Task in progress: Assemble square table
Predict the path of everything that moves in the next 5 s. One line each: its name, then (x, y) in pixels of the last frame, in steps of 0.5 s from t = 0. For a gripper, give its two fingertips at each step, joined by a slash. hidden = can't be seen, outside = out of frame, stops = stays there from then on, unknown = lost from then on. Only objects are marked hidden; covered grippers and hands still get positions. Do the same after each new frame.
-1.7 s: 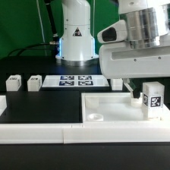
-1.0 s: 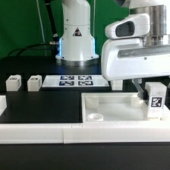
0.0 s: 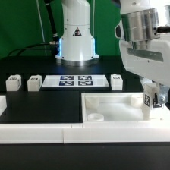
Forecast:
gripper: (153, 98)/(161, 102) (149, 96)/(168, 102) (142, 98)/outside (138, 101)/outside (147, 100)/(162, 99) (145, 99)/(161, 100) (145, 99)/(160, 100) (150, 98)/(161, 101) (154, 97)/(158, 102) (144, 97)/outside (141, 98)/outside

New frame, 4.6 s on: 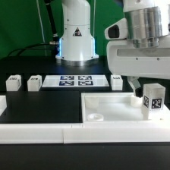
gripper: (143, 97)/outside (142, 99)/outside (147, 99)/outside (149, 99)/(164, 101) (156, 98)/(162, 103) (160, 98)/(159, 103) (159, 95)/(158, 107) (164, 76)/(167, 84) (166, 70)/(168, 78) (165, 70)/(168, 78) (155, 66)/(165, 72)

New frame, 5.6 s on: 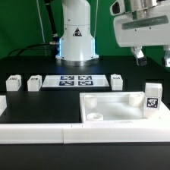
white table leg: (116, 82) (116, 82) (116, 82) (116, 82) (116, 82) (116, 82) (116, 82) (114, 82) (112, 81) (94, 55) (92, 61)
gripper: (144, 66)/(167, 66) (124, 73)/(149, 73) (117, 80)/(140, 78) (113, 78)/(136, 76) (109, 76)/(131, 76) (104, 83)/(126, 83) (105, 82)/(125, 84) (109, 83)/(119, 84) (109, 82)/(118, 83) (89, 54)/(100, 54) (86, 62)/(97, 62)

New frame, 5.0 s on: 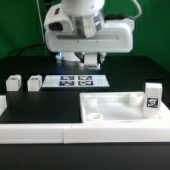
white table leg: (92, 61) (98, 57) (99, 64) (104, 74) (95, 75) (92, 81) (94, 91) (97, 95) (99, 96) (98, 97) (98, 98)
gripper: (86, 62)/(97, 62) (91, 57)/(104, 57) (92, 60)/(105, 60) (99, 71)/(114, 72) (88, 68)/(103, 69) (83, 75)/(98, 76) (86, 87)/(101, 89) (90, 90)/(106, 91) (92, 93)/(107, 95) (91, 95)/(107, 97) (82, 95)/(116, 99)

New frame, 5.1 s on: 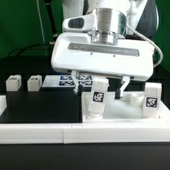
white table leg: (98, 98) (98, 98) (92, 98) (92, 98) (91, 98) (92, 99) (92, 100) stops
gripper: (82, 95)/(116, 99) (73, 85)/(108, 87) (76, 81)/(111, 81) (76, 89)/(110, 88) (80, 90)/(101, 90) (85, 90)/(98, 92) (89, 92)/(97, 96) (90, 92)/(91, 97) (87, 89)/(99, 97) (82, 91)/(107, 96) (73, 96)/(105, 96)

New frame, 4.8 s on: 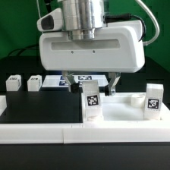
white table leg: (92, 100) (92, 100) (93, 100) (94, 101) (95, 101) (95, 101) (95, 101) (94, 101) (95, 101) (97, 102) (96, 102)
gripper: (77, 93)/(107, 95) (73, 96)/(105, 96) (83, 95)/(95, 97) (87, 96)/(92, 99) (92, 95)/(89, 101) (90, 91)/(104, 98) (80, 95)/(109, 98) (78, 100)/(109, 101) (87, 99)/(96, 102) (96, 98)/(91, 103) (93, 96)/(97, 104)

